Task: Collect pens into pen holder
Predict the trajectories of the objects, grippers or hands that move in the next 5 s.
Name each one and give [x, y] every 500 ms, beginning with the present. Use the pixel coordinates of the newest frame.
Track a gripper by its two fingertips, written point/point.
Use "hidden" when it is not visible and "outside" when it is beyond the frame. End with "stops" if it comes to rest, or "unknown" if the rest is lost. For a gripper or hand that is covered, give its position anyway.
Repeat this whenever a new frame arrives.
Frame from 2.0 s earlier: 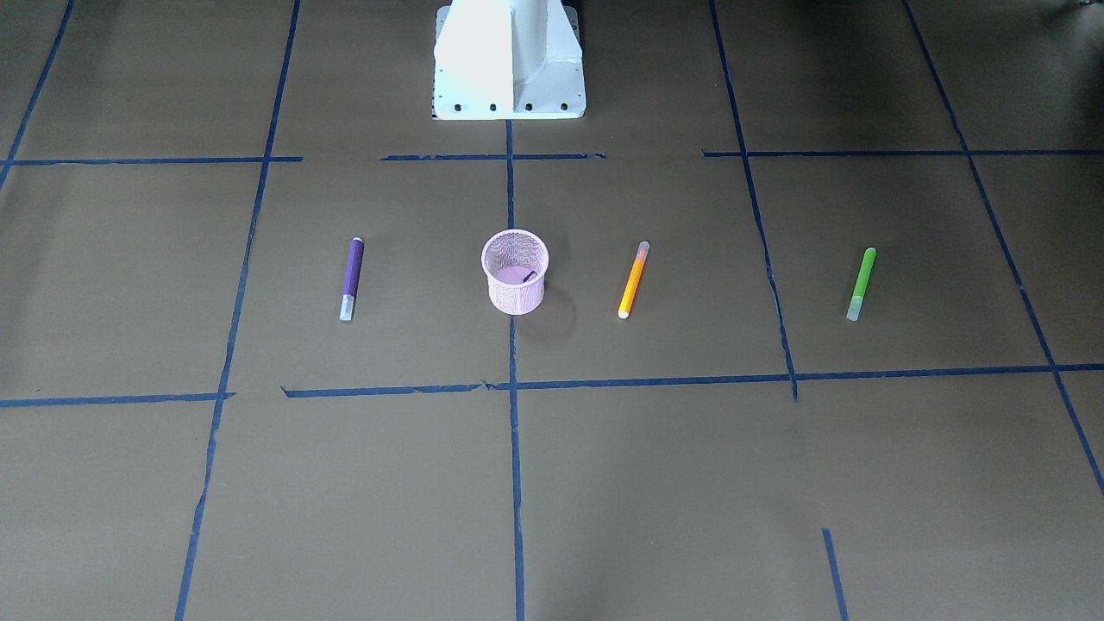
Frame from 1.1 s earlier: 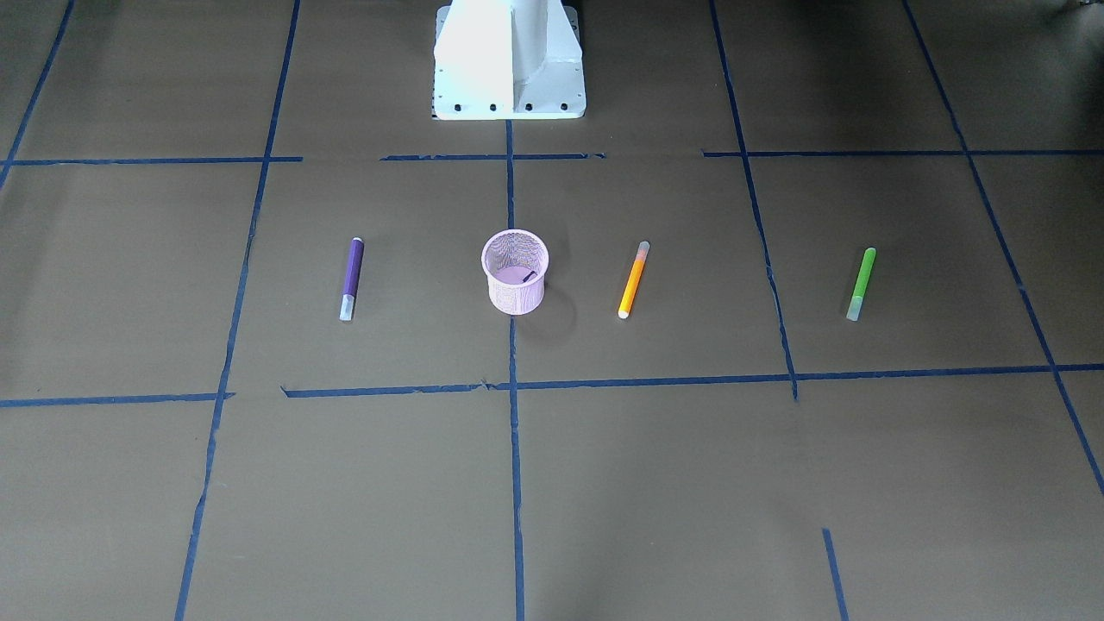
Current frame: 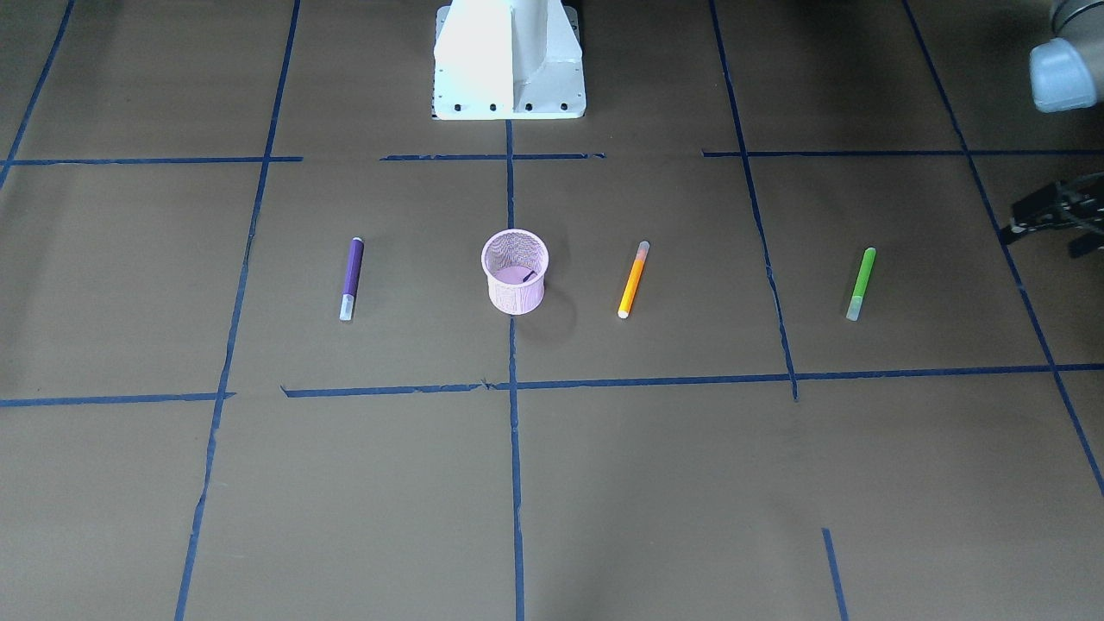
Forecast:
green highlighter pen: [861, 283] [861, 283] [861, 283] [861, 283] [861, 283] [860, 282] [858, 280] [816, 264] [746, 237] [671, 241] [595, 251]
robot's left gripper: [1071, 250]/[1008, 238] [945, 285]/[886, 276] [894, 312]/[840, 305] [887, 314]/[839, 309] [883, 310]/[836, 305] [876, 306]/[839, 301] [864, 302]/[854, 301] [856, 289]/[846, 288] [774, 263]/[763, 261] [626, 269]/[615, 264] [529, 284]/[520, 277]

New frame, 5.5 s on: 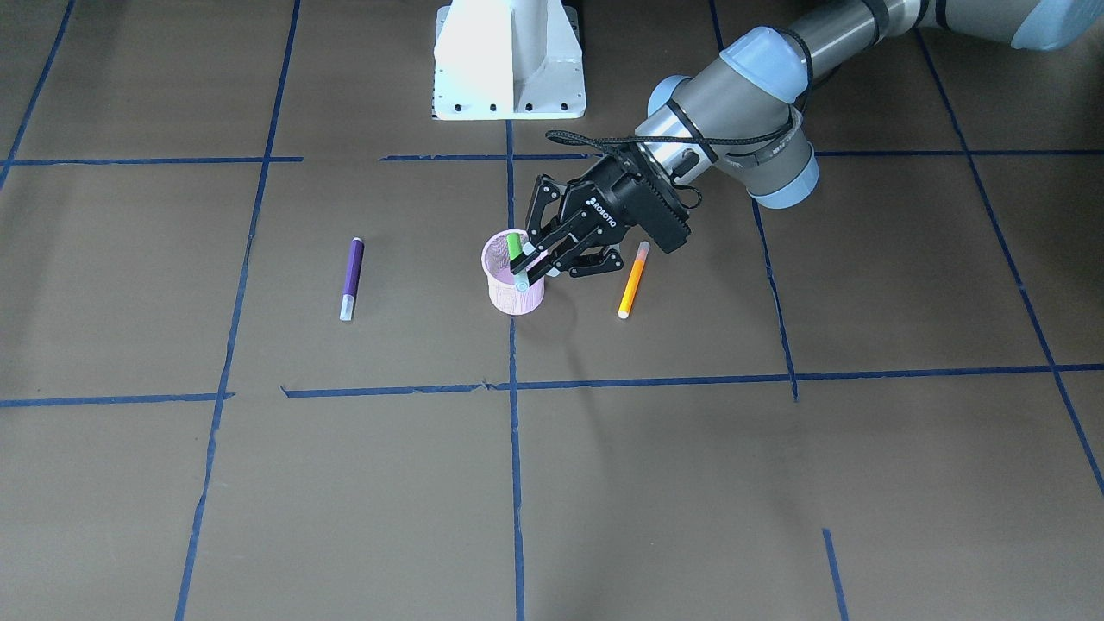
robot's left gripper: [523, 279]/[514, 270] [520, 286]/[510, 277] [509, 279]/[500, 270] [518, 286]/[499, 270] [558, 300]/[503, 257] [660, 285]/[597, 248] [797, 251]/[733, 220] [864, 239]/[802, 212] [873, 237]/[811, 211] stops

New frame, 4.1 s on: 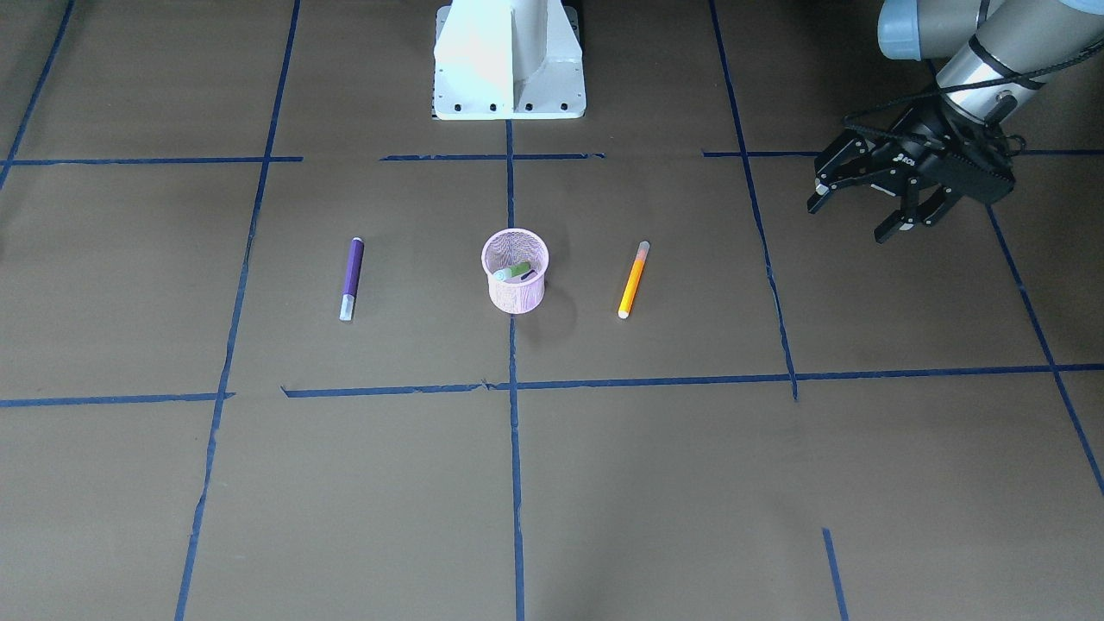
yellow highlighter pen: hidden hidden hidden hidden hidden hidden hidden [141, 290] [270, 257] [414, 221] [509, 211]
robot's left gripper: [874, 237]/[812, 211] [877, 237]/[816, 210] [877, 236]/[816, 209] [878, 235]/[816, 208] [876, 234]/[815, 206] [878, 238]/[815, 204] [857, 260]/[797, 225] [804, 271]/[749, 233] [775, 281]/[722, 243] [770, 285]/[717, 246] [770, 291]/[717, 252]
robot's right gripper: outside outside outside outside outside outside outside [118, 303]/[100, 311] [381, 239]/[367, 249] [485, 196]/[473, 205] [526, 218]/[514, 225]

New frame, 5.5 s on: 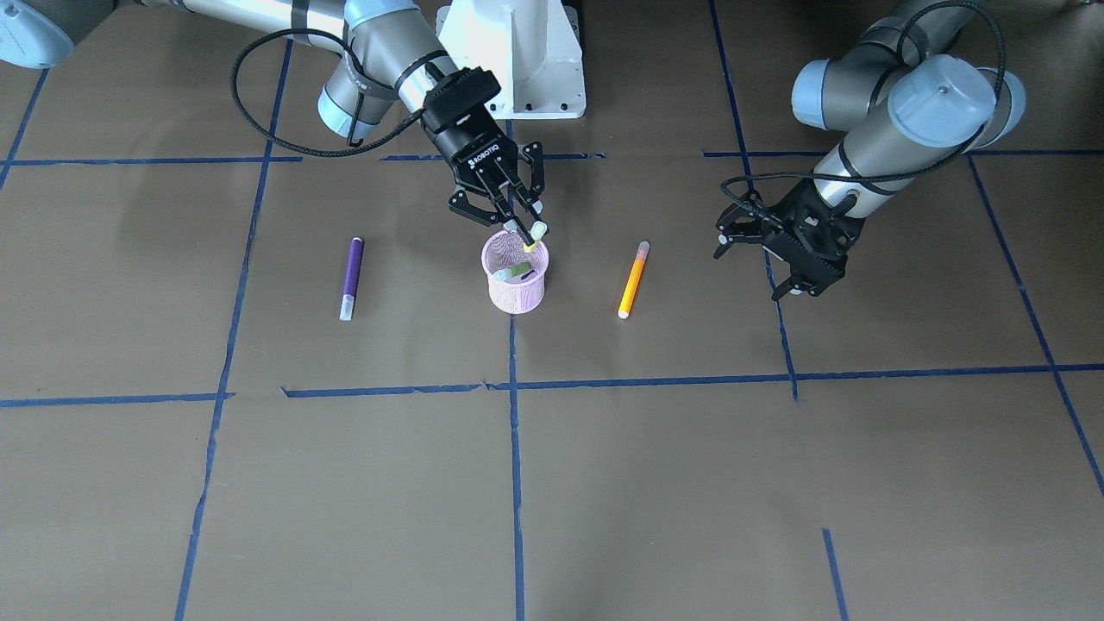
yellow highlighter pen: [533, 238] [525, 245] [517, 251] stops
robot's left gripper: [771, 294]/[719, 256] [772, 295]/[719, 257] [743, 290]/[692, 252] [705, 283]/[653, 247] [674, 289]/[619, 260] [667, 291]/[615, 266] [664, 296]/[617, 274] [651, 298]/[604, 276] [648, 301]/[609, 284] [635, 297]/[620, 291] [626, 293]/[615, 289]
robot's right gripper: [546, 237]/[535, 245] [551, 231]/[526, 250] [562, 189]/[505, 233] [502, 212]/[435, 245] [376, 254]/[298, 277] [328, 262]/[247, 279] [322, 265]/[241, 281] [319, 268]/[238, 283] [316, 269]/[234, 284] stops

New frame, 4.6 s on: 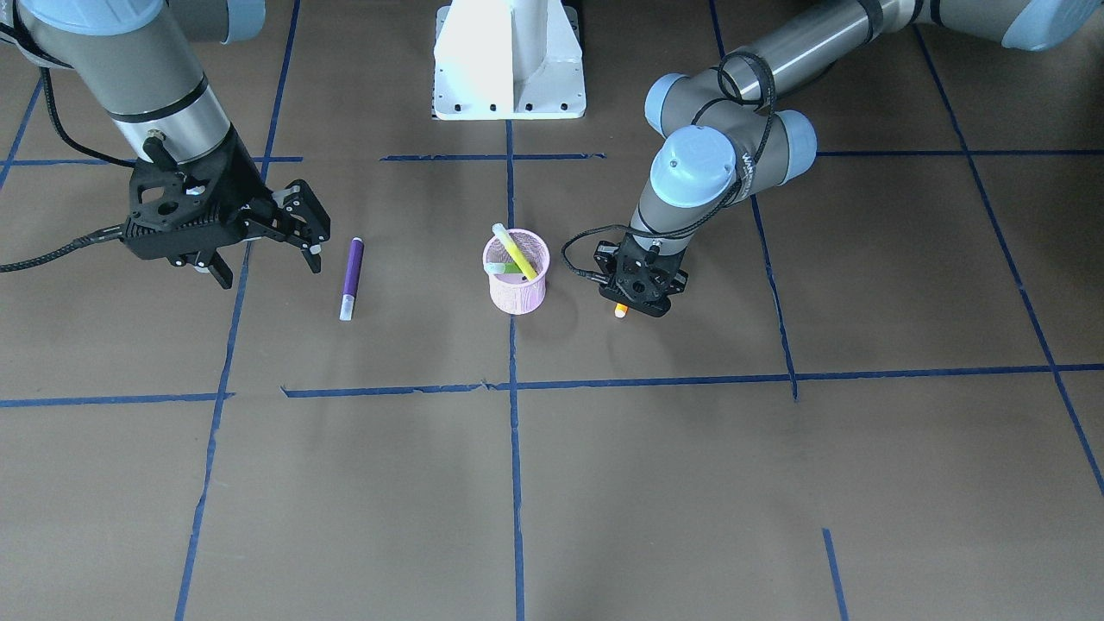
orange highlighter pen: [631, 278] [615, 271] [596, 264] [570, 257] [543, 250] [528, 255] [517, 263] [507, 272] stops
robot's left gripper: [632, 296]/[622, 292] [624, 291]/[613, 286] [589, 283]/[577, 275] [530, 286]/[519, 277] [525, 271]/[516, 260] [507, 249]/[499, 238] [507, 248]/[478, 204] [520, 256]/[480, 197] [546, 278]/[501, 219] [637, 288]/[591, 232] [701, 286]/[656, 234]
robot's right gripper: [315, 269]/[233, 284] [306, 269]/[225, 283] [304, 269]/[223, 283] [304, 269]/[223, 283] [304, 269]/[223, 283] [303, 269]/[223, 283] [302, 268]/[222, 282] [307, 268]/[227, 282] [365, 265]/[292, 279] [367, 291]/[300, 297] [361, 295]/[299, 297]

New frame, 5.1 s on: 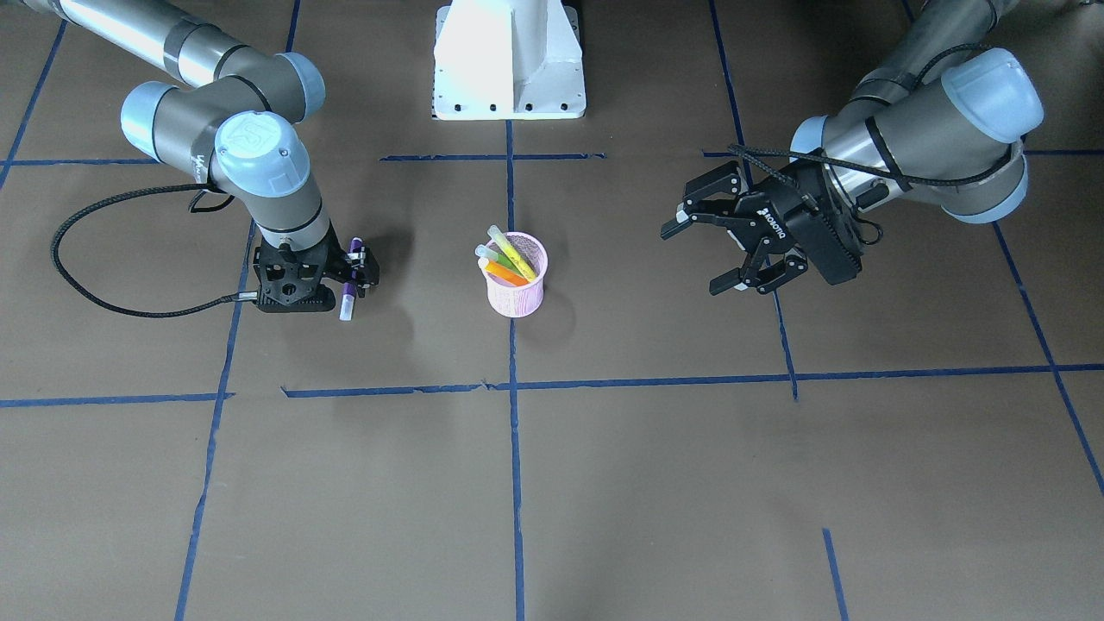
purple highlighter pen: [352, 279] [352, 279] [352, 279] [348, 281] [350, 282] [398, 272] [447, 263] [475, 262] [502, 262] [525, 263] [520, 269]
robot's left gripper: [708, 287]/[664, 236] [727, 293]/[682, 244] [730, 295]/[684, 245] [729, 295]/[684, 245] [729, 295]/[684, 246] [729, 295]/[684, 246] [730, 298]/[685, 247] [733, 304]/[688, 254] [743, 307]/[698, 260] stops
robot's right gripper: [362, 294]/[300, 295] [372, 285]/[314, 287] [370, 285]/[327, 287] [363, 288]/[329, 289] [352, 291]/[340, 292] [385, 279]/[373, 282] [457, 265]/[445, 271] [491, 241]/[478, 247] [519, 250]/[506, 256] [536, 270]/[525, 276] [535, 269]/[523, 275]

